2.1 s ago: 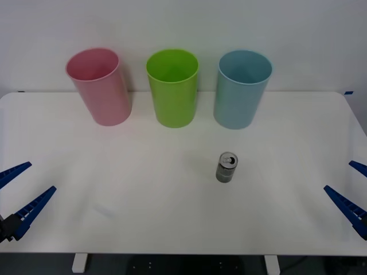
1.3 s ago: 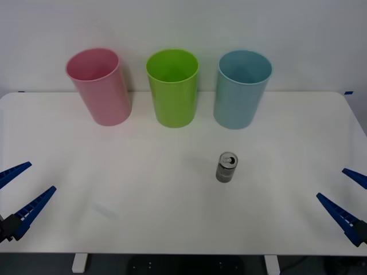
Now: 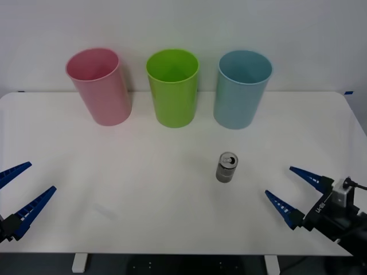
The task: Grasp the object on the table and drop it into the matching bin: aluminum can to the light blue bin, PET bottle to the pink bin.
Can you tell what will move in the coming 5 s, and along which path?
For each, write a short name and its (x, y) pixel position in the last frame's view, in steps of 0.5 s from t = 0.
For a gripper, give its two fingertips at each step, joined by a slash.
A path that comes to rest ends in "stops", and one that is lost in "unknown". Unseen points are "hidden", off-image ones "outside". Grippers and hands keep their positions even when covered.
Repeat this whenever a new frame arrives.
aluminum can: (227, 167) (227, 167) (227, 167) (227, 167) (227, 167) (227, 167) (228, 166) (230, 165) (233, 160) (240, 146) (247, 130)
robot's right gripper: (268, 191)/(290, 169) (251, 190)/(274, 168) (234, 185)/(257, 165) (222, 181)/(245, 161) (215, 175)/(237, 156) (211, 172)/(233, 153) (217, 166)/(227, 158) (222, 162)/(224, 161) (225, 159)/(226, 157) (230, 144)/(231, 143) (236, 126)/(238, 125)

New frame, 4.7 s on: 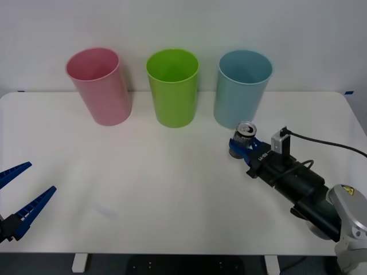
aluminum can: (243, 140) (249, 125) (257, 108) (261, 81) (265, 54) (264, 38) (259, 34) (255, 36) hidden hidden hidden
robot's right gripper: (232, 137)/(234, 136) (238, 121)/(240, 120) (243, 104)/(245, 102) (251, 79)/(253, 77) (253, 50)/(255, 49) (252, 35)/(254, 34) (248, 32)/(250, 32) (247, 33)/(249, 33) (235, 38)/(259, 29) (233, 44)/(261, 32) (238, 63)/(265, 49)

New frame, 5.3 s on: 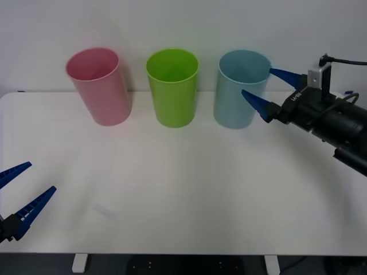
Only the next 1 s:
robot's right gripper: (244, 90)/(269, 71) (257, 131)/(279, 103) (268, 166)/(286, 136)

